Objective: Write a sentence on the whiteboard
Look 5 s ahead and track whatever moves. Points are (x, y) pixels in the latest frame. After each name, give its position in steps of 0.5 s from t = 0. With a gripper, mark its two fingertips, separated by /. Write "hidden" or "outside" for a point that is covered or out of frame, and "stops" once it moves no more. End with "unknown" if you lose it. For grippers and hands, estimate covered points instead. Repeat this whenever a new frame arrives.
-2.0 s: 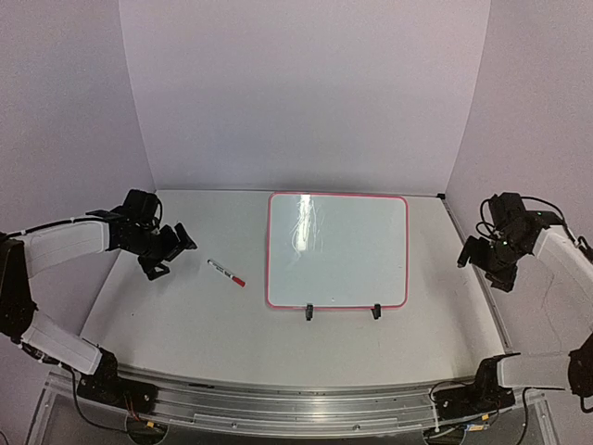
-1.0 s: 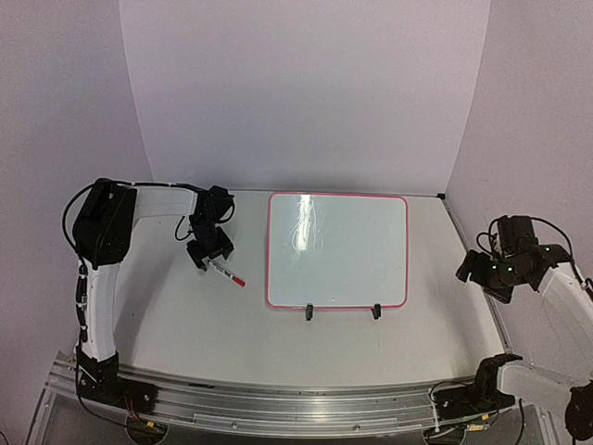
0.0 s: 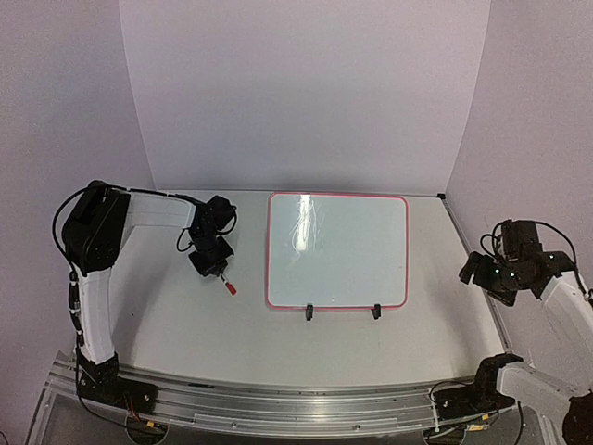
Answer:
white marker pen: (220, 274) (206, 238) (227, 210) (267, 191) (296, 184) (301, 184) (300, 184) (257, 164) (219, 159) (213, 185) (231, 219)
red marker cap: (231, 288) (217, 254) (236, 236) (276, 224) (309, 215) (317, 213) (314, 213) (309, 243) (308, 271) hidden hidden
robot's left gripper: (218, 275)/(220, 274) (203, 237)/(204, 236) (219, 199)/(220, 198) (258, 179)/(258, 178) (300, 188)/(301, 187) (300, 182)/(301, 180) (299, 184)/(300, 182) (287, 183)/(288, 181) (211, 140)/(212, 139) (207, 169)/(209, 169) (229, 210)/(230, 210)
robot's right gripper: (462, 273)/(493, 289) (456, 273)/(486, 291) (446, 259)/(473, 280) (428, 216)/(438, 243) (322, 238)/(333, 248) (309, 230)/(320, 235) (307, 217)/(308, 218) (298, 222)/(299, 223) (314, 285)/(315, 286) (419, 279)/(421, 280) (438, 336)/(440, 337)

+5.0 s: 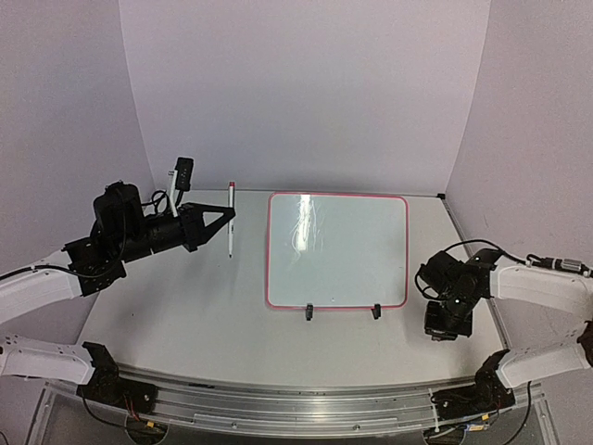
white marker pen: (231, 219) (251, 226) (271, 234) (292, 242) (310, 257) (313, 251) (311, 246) (312, 247) (316, 243) (319, 228) (323, 234)
robot's left gripper: (231, 211)/(232, 212) (239, 216)/(239, 216) (257, 231)/(258, 232) (296, 238)/(296, 239) (315, 252)/(316, 253) (319, 244)/(319, 248) (309, 262)/(309, 268) (306, 266)/(306, 268) (308, 265)/(308, 266) (312, 249)/(312, 251) (311, 260)/(311, 261)
robot's right gripper: (435, 337)/(437, 337) (411, 336)/(416, 337) (403, 331)/(422, 335) (358, 265)/(374, 274) (320, 230)/(325, 231) (317, 231)/(318, 231) (317, 226)/(317, 226) (317, 225)/(317, 225) (318, 248)/(323, 248) (324, 248)/(329, 244) (326, 243)/(331, 238)

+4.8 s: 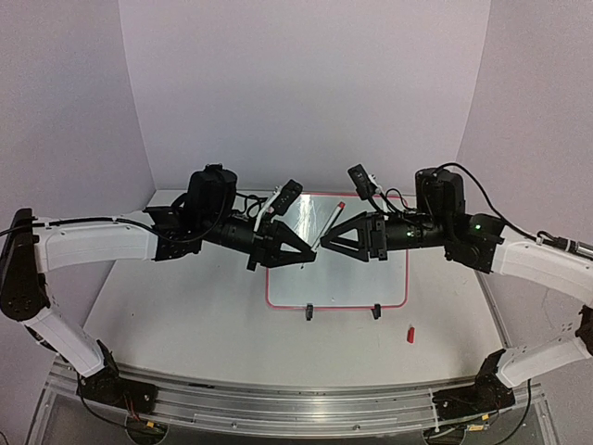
white marker pen: (323, 233) (323, 235) (324, 235) (325, 231) (326, 229) (331, 231) (332, 232) (326, 215) (324, 204) (330, 204) (341, 215)
robot's left gripper: (314, 254)/(314, 256) (308, 264)/(308, 265) (313, 254)/(313, 255) (316, 250)/(316, 252) (317, 250)/(317, 251) (313, 234)/(322, 253) (243, 213)/(270, 207) (256, 218)/(275, 202) (277, 221)/(285, 191) (276, 210)/(288, 205) (311, 219)/(315, 231)
robot's right gripper: (322, 241)/(327, 236) (326, 244)/(330, 241) (315, 240)/(317, 238) (315, 242)/(317, 240) (317, 235)/(319, 233) (320, 234)/(321, 233) (326, 244)/(327, 242) (318, 216)/(319, 214) (300, 198)/(302, 197) (330, 200)/(332, 200) (332, 224)/(333, 224)

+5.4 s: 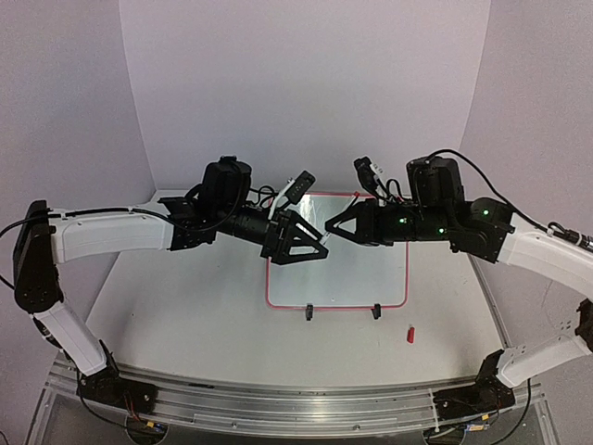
white marker pen: (337, 222) (331, 229) (329, 249) (334, 265) (339, 273) (340, 272) (343, 268) (359, 258) (354, 248) (349, 238) (346, 238)
robot's left gripper: (324, 240)/(326, 252) (330, 249)/(330, 251) (319, 264)/(319, 265) (325, 290)/(324, 292) (327, 290)/(326, 292) (327, 291)/(327, 293) (332, 281)/(326, 297) (275, 217)/(302, 238) (251, 219)/(271, 218) (266, 228)/(273, 228) (273, 236)/(274, 236)
robot's right gripper: (328, 226)/(329, 227) (321, 229)/(328, 230) (362, 257)/(374, 245) (348, 270)/(356, 257) (336, 279)/(341, 271) (334, 278)/(337, 274) (334, 272)/(335, 270) (360, 256)/(362, 255) (349, 242)/(350, 241) (344, 237)/(346, 236) (340, 240)/(342, 239)

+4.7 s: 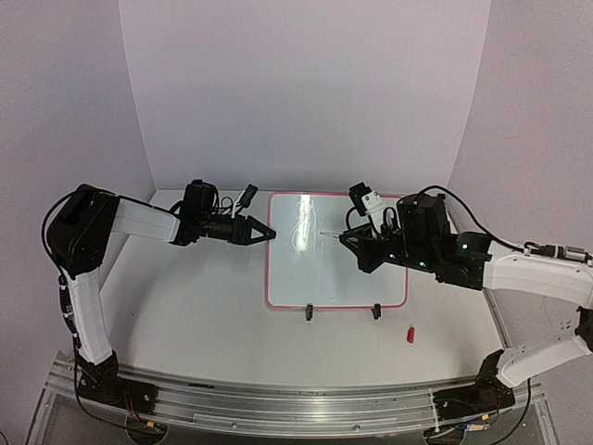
white marker pen: (347, 236) (344, 240) (337, 242) (331, 246) (325, 249) (314, 250) (311, 249) (309, 247) stops
robot's left gripper: (268, 235)/(274, 234) (274, 237)/(274, 237) (272, 246)/(272, 246) (276, 255)/(276, 255) (268, 258)/(269, 259) (272, 257)/(273, 257) stops
robot's right gripper: (342, 237)/(344, 236) (339, 239)/(341, 238) (331, 243)/(332, 242) (326, 246)/(328, 245) (323, 249)/(325, 248) (310, 252)/(311, 250) (305, 251)/(307, 250) (303, 247)/(305, 246) stops

